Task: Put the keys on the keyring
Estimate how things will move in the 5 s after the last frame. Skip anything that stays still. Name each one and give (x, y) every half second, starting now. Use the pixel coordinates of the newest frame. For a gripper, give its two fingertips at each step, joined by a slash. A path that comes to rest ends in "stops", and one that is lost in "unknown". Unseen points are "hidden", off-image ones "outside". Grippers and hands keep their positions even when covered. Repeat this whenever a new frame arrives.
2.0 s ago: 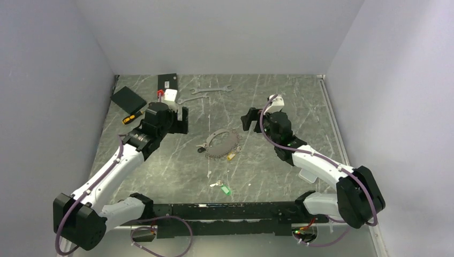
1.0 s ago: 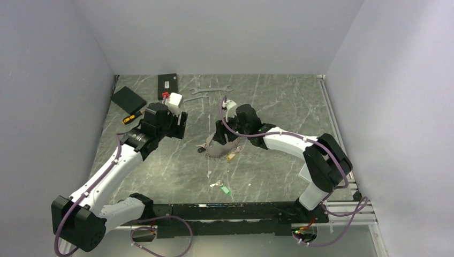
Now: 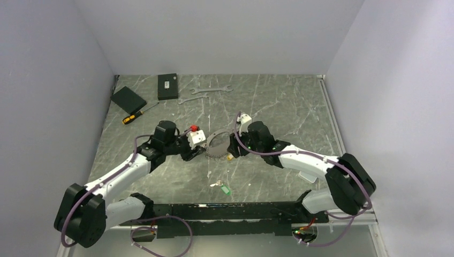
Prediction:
key with green tag: (222, 187) (222, 187) (222, 187) (222, 187) (222, 187) (222, 187) (222, 184) (221, 177) (219, 157) (216, 160) (214, 163)
robot's left gripper: (200, 144)/(202, 152) (211, 157)/(212, 165) (214, 171)/(213, 179) (213, 171)/(212, 178) (212, 172)/(212, 178) (212, 172)/(211, 177) (212, 171)/(211, 177) (212, 170)/(211, 177) (209, 163)/(208, 168) (207, 157)/(207, 161) (209, 158)/(209, 162)
robot's right gripper: (227, 149)/(236, 144) (227, 160)/(233, 155) (226, 179)/(230, 176) (222, 185)/(228, 182) (221, 183)/(225, 181) (222, 184)/(225, 183) (223, 184)/(224, 184) (221, 169)/(221, 169) (220, 153)/(220, 153) (216, 158)/(216, 158) (214, 161)/(214, 161)

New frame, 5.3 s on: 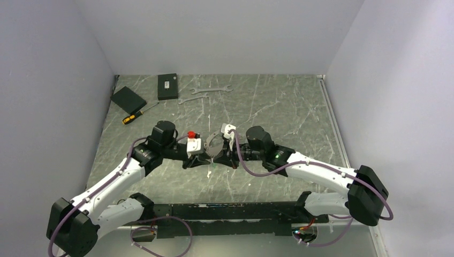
key with green tag: (213, 164) (211, 164) (211, 165) (211, 164) (211, 163) (211, 163) (211, 163) (211, 163) (212, 162) (215, 160) (220, 158)
robot's left gripper: (210, 159)/(210, 163) (211, 160)/(211, 162) (211, 161)/(211, 161) (210, 159)/(210, 159) (210, 159)/(210, 159) (210, 159)/(210, 159) (210, 160)/(210, 160) (211, 160)/(211, 160) (210, 159)/(210, 159) (208, 147)/(210, 160) (202, 144)/(205, 153)

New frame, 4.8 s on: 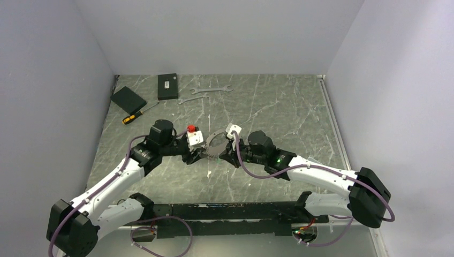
key with green tag: (219, 158) (223, 157) (227, 154) (229, 154) (229, 154) (229, 153) (229, 153) (229, 153) (228, 153) (224, 151) (219, 153)
large metal keyring plate with tags: (221, 144) (221, 144) (221, 144) (221, 144) (222, 144) (223, 143) (223, 143) (223, 143) (221, 145) (215, 151) (213, 156)
robot's left gripper: (204, 144)/(207, 155) (198, 145)/(201, 151) (198, 143)/(200, 148) (201, 140)/(203, 147) (203, 144)/(204, 151) (205, 145)/(206, 149) (206, 147)/(206, 150) (206, 147)/(206, 147) (206, 144)/(206, 144) (207, 142)/(207, 142) (208, 147)/(208, 147)
robot's right gripper: (219, 156)/(219, 156) (223, 153)/(223, 153) (227, 150)/(227, 150) (228, 149)/(228, 149) (229, 149)/(229, 149) (230, 149)/(230, 149) (230, 149)/(230, 149) (230, 149)/(230, 149) (230, 150)/(230, 150) (224, 148)/(224, 147) (220, 146)/(220, 146)

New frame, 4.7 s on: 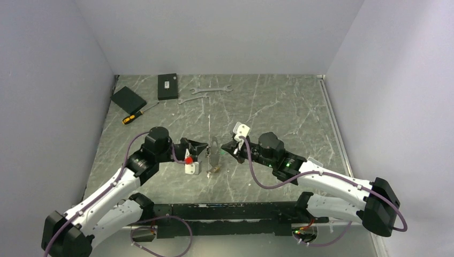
robot's left gripper: (207, 145)/(207, 145) (209, 149)/(209, 149) (210, 149)/(210, 149) (211, 150)/(211, 150) (212, 153)/(212, 153) (212, 154)/(212, 154) (212, 154)/(212, 154) (212, 153)/(212, 153) (213, 153)/(213, 153) stops
robot's right gripper: (222, 146)/(222, 146) (219, 148)/(219, 148) (219, 148)/(219, 148) (220, 152)/(220, 152) (219, 151)/(219, 151) (219, 153)/(219, 153) (219, 153)/(219, 153) (218, 154)/(218, 154) (218, 152)/(218, 152) (220, 153)/(220, 153) (220, 157)/(220, 157)

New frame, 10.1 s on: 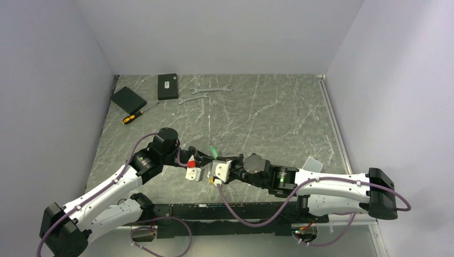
key with green tag: (214, 153) (216, 151) (218, 150) (219, 147) (219, 149) (221, 146) (224, 142) (228, 138) hidden hidden hidden
large metal keyring plate with tags: (215, 167) (216, 165) (216, 163) (216, 161) (216, 161) (219, 156) (221, 151) (224, 145) (223, 146) stops
robot's left gripper: (215, 160)/(215, 160) (214, 159)/(214, 160) (215, 156)/(214, 160) (215, 153)/(213, 163) (216, 143)/(214, 166) (214, 129)/(219, 152) (214, 125)/(221, 142) (218, 127)/(224, 143) (221, 132)/(225, 144) (224, 138)/(225, 143) (222, 134)/(226, 157)
robot's right gripper: (217, 157)/(217, 157) (215, 156)/(215, 155) (216, 154)/(216, 154) (217, 153)/(217, 152) (217, 152)/(217, 152) (223, 144)/(223, 144) (224, 140)/(224, 140) stops

